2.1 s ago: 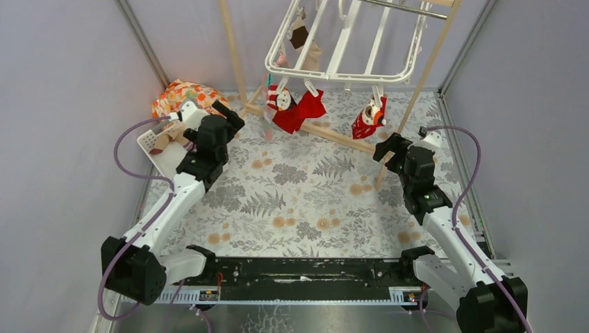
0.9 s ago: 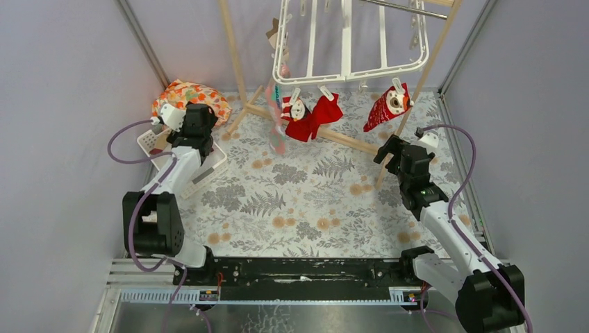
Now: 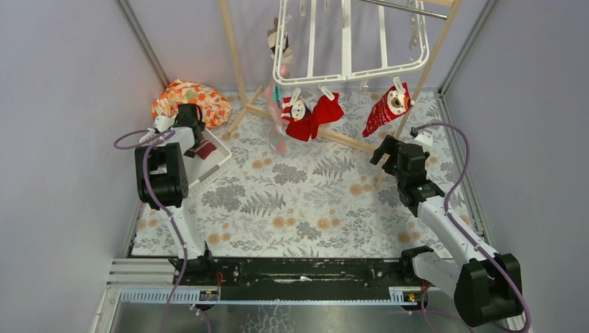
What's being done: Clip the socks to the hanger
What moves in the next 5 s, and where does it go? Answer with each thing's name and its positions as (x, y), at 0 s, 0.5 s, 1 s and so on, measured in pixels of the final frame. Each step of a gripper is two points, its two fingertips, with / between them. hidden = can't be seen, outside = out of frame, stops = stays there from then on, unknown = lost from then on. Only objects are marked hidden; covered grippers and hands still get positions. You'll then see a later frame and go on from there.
tan sock with maroon cuff: (194, 147) (196, 147) (202, 146) (217, 136) (229, 132) (226, 142) (217, 157) (213, 161) hidden (213, 161) (213, 161)
red snowflake-patterned sock: (388, 109) (389, 109) (385, 112) (378, 115) (371, 116) (366, 116) (361, 114) (371, 123) (378, 117) (389, 114) (389, 106)
red Santa sock: (296, 116) (298, 116) (294, 112) (290, 109) (287, 106) (287, 105) (288, 105) (284, 105) (294, 112) (297, 116) (303, 122)
plain red sock: (326, 112) (326, 112) (320, 112) (315, 110) (310, 108) (309, 108) (310, 109) (307, 109) (317, 112) (324, 111) (334, 107)
brown and beige sock: (279, 42) (296, 50) (298, 49) (302, 48) (305, 44) (306, 43) (307, 43) (304, 44) (300, 49) (291, 50) (284, 49)
pink and teal sock: (277, 115) (283, 113) (283, 108) (279, 107) (277, 103) (279, 101) (281, 101) (277, 103) (282, 109) (277, 105) (284, 113)
robot's left gripper: (189, 150)/(195, 130) (193, 150)/(196, 141) (197, 148)/(197, 148) (214, 119)/(214, 119) (226, 111)/(226, 111) (220, 119)/(220, 119) (214, 158)/(216, 156) (213, 163)/(225, 146) (254, 134)/(268, 129) (325, 134)/(333, 143) (374, 105)/(382, 122)
robot's right gripper: (376, 151)/(400, 161) (375, 151)/(399, 161) (378, 147)/(401, 158) (372, 151)/(392, 157) (355, 172)/(372, 169) (346, 167)/(359, 161) (336, 148)/(346, 139) (327, 127)/(337, 114) (332, 108)/(347, 93) (337, 102)/(352, 84) (362, 91)/(385, 70)

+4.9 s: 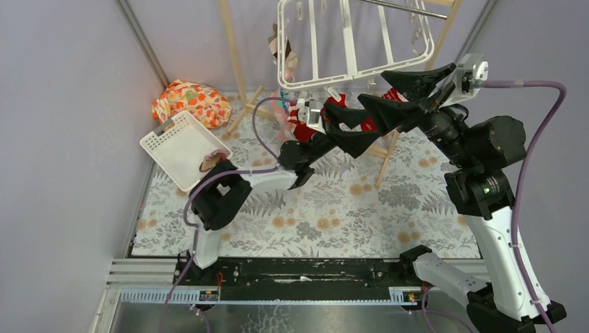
red snowflake-patterned sock: (387, 107) (396, 102) (392, 106) (384, 113) (357, 120) (321, 127) (311, 119) (325, 120) (324, 119) (326, 129) (328, 136)
red Santa sock: (302, 122) (309, 121) (303, 117) (293, 107) (285, 93) (278, 76) (275, 65) (278, 71) (277, 72) (276, 74) (277, 77)
plain red sock: (333, 109) (337, 102) (330, 104) (319, 106) (302, 100) (288, 96) (285, 87) (290, 89) (286, 92) stops
brown and beige sock: (283, 49) (286, 49) (288, 49) (293, 49) (311, 41) (335, 42) (330, 38) (342, 33) (334, 37) (338, 42) (332, 46)
pink and teal sock: (283, 112) (287, 117) (281, 109) (275, 97) (281, 67) (291, 40) (291, 29) (297, 39) (290, 37) (290, 39) (294, 44)
robot's left gripper: (370, 109)/(378, 126) (382, 102)/(392, 117) (376, 100)/(389, 117) (337, 88)/(353, 104) (309, 70)/(326, 83) (276, 63)/(296, 71) (293, 85)/(307, 97) (326, 95)/(340, 108) (323, 100)/(335, 114) (321, 108)/(319, 110) (332, 104)/(329, 99)
robot's right gripper: (360, 92)/(382, 71) (365, 89)/(391, 68) (361, 87)/(388, 67) (388, 64)/(419, 58) (420, 50)/(455, 57) (372, 64)/(400, 67) (352, 66)/(374, 68) (340, 77)/(360, 79) (339, 76)/(359, 78) (340, 77)/(360, 79) (347, 77)/(366, 78)

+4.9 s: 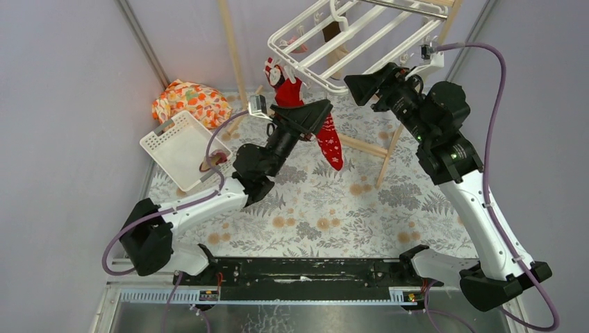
white clip hanger: (355, 25) (355, 25) (348, 33) (346, 38) (341, 40) (350, 38) (351, 26) (350, 21) (346, 22) (339, 29) (340, 29)
red snowflake-patterned sock: (329, 138) (323, 122) (315, 109) (284, 99) (280, 97) (290, 117) (325, 119) (331, 112) (321, 117) (302, 116) (312, 121)
red Santa sock: (277, 77) (278, 75) (269, 61) (282, 65) (297, 61) (275, 62) (271, 74) (271, 80) (265, 80) (264, 69) (265, 73)
plain red sock: (290, 95) (290, 93) (277, 78) (288, 80) (297, 77) (275, 81) (289, 95) (287, 99) (280, 98) (281, 90) (275, 94)
brown and beige sock: (333, 46) (327, 43) (338, 44) (357, 49) (367, 62) (351, 45) (326, 46) (319, 49) (317, 47) (323, 43) (330, 43)
pink and teal sock: (294, 44) (293, 43) (288, 31) hidden (312, 72) (300, 39) (289, 42) (287, 45) hidden hidden (281, 38)
robot's left gripper: (331, 104)/(328, 99) (340, 89)/(336, 83) (315, 71)/(312, 65) (271, 66)/(265, 58) (242, 78)/(236, 69) (261, 95)/(267, 96) (272, 106)/(282, 110) (275, 106)/(284, 111) (277, 107)/(284, 112) (283, 66)/(289, 75) (342, 94)/(362, 101)
robot's right gripper: (346, 77)/(365, 78) (348, 81)/(367, 82) (357, 92)/(376, 92) (373, 104)/(393, 102) (361, 106)/(381, 105) (346, 113)/(368, 100) (328, 98)/(348, 87) (335, 80)/(338, 78) (319, 81)/(322, 79) (339, 102)/(361, 90) (408, 90)/(439, 87)

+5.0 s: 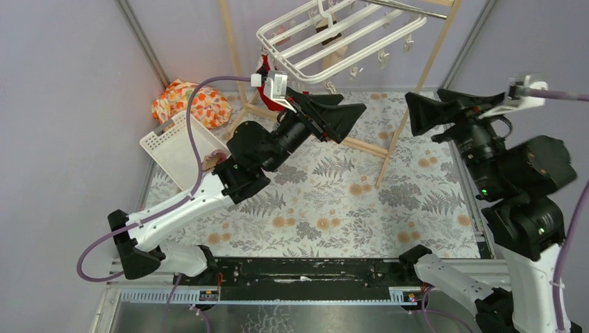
white clip hanger: (341, 29) (341, 26) (331, 24) (339, 26) (339, 28) (339, 16) (337, 11) (338, 20) (335, 31) (335, 36) (327, 35)
red snowflake-patterned sock: (313, 121) (307, 124) (289, 113) (280, 119) (287, 110) (308, 118) (348, 108) (321, 111) (283, 106) (281, 101) (258, 96)
red Santa sock: (265, 74) (263, 75) (265, 46) (287, 48) (275, 48) (260, 78) (273, 101) (265, 82) (256, 63) (269, 54) (274, 61)
plain red sock: (274, 95) (271, 88) (273, 64) (288, 73) (278, 74) (273, 95) (286, 109) (279, 97) (267, 84) (274, 76) (277, 76)
brown and beige sock: (330, 43) (325, 36) (341, 22) (365, 30) (346, 29) (317, 38) (291, 39) (316, 42) (328, 50) (348, 40) (353, 49)
pink and teal sock: (281, 38) (281, 39) (280, 23) (311, 25) (299, 22) hidden hidden hidden (276, 42) (295, 41) (296, 66)
robot's left gripper: (343, 95)/(363, 102) (365, 61)/(390, 66) (325, 63)/(347, 61) (292, 54)/(314, 50) (287, 57)/(307, 52) (286, 56)/(306, 52) (289, 59)/(307, 55) (297, 76)/(316, 80) (305, 115)/(321, 126) (300, 108)/(319, 122) (274, 97)/(294, 108)
robot's right gripper: (406, 91)/(437, 87) (403, 99)/(435, 98) (384, 83)/(419, 80) (370, 81)/(400, 76) (352, 88)/(374, 73) (345, 82)/(361, 69) (351, 72)/(351, 72) (342, 80)/(342, 80) (329, 88)/(329, 88) (333, 93)/(337, 87) (327, 94)/(335, 83)

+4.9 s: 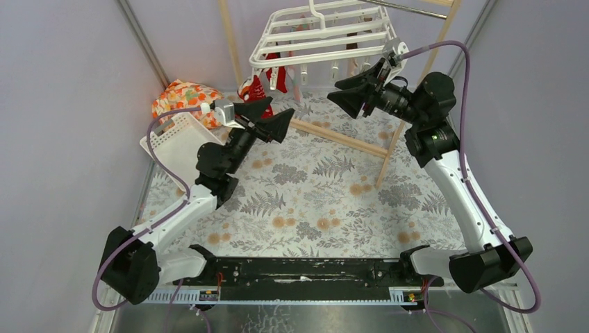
red snowflake-patterned sock: (255, 96) (279, 99) (282, 106) (283, 110) (284, 111) (282, 112) (280, 111) stops
red Santa sock: (274, 61) (272, 61) (264, 57) stops
brown and beige sock: (353, 50) (349, 43) (342, 46) (341, 46) (345, 45) (345, 45) (344, 44) (342, 45) (339, 46) (348, 43) (347, 44)
pink and teal sock: (296, 70) (296, 44) (291, 40) stops
robot's left gripper: (274, 98)/(294, 108) (293, 88)/(310, 106) (284, 73)/(300, 92) (286, 62)/(300, 83) (291, 69)/(303, 88) (298, 93)/(308, 109) (319, 89)/(330, 109) (314, 74)/(329, 95) (322, 59)/(335, 81) (319, 61)/(329, 81) (320, 71)/(326, 84)

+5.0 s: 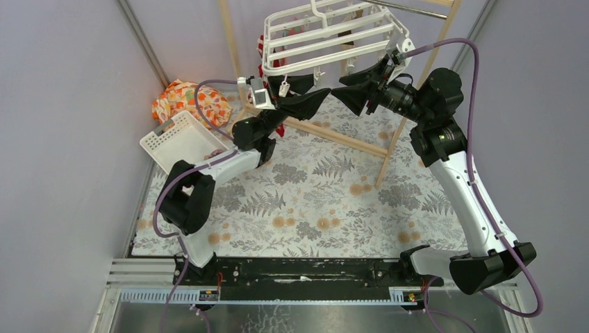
red snowflake-patterned sock: (276, 109) (281, 113) (288, 116) (284, 113) (285, 114) (286, 115) (285, 113) (285, 113) (286, 112) (288, 116) (283, 114)

